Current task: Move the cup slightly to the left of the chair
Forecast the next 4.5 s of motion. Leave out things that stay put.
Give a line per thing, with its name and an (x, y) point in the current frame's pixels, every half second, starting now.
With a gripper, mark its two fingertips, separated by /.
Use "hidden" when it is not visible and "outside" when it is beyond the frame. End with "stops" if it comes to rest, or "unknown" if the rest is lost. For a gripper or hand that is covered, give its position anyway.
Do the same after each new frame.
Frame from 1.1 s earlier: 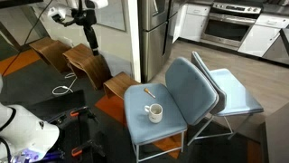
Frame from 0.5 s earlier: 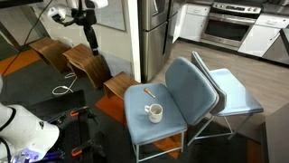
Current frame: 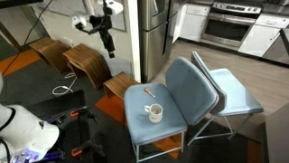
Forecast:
white mug: (155, 113) (155, 113) (155, 113) (155, 113) (155, 113) (155, 113) (156, 111) (159, 105) (160, 103) (161, 102)
gripper: (112, 57)/(107, 48) (145, 77)/(139, 68) (154, 93)/(149, 85) (157, 103)/(153, 94) (156, 108)/(153, 99) (154, 108)/(153, 104) (154, 105)/(154, 104) (159, 96)/(158, 95) (159, 93)/(159, 92) (161, 94)/(161, 91)

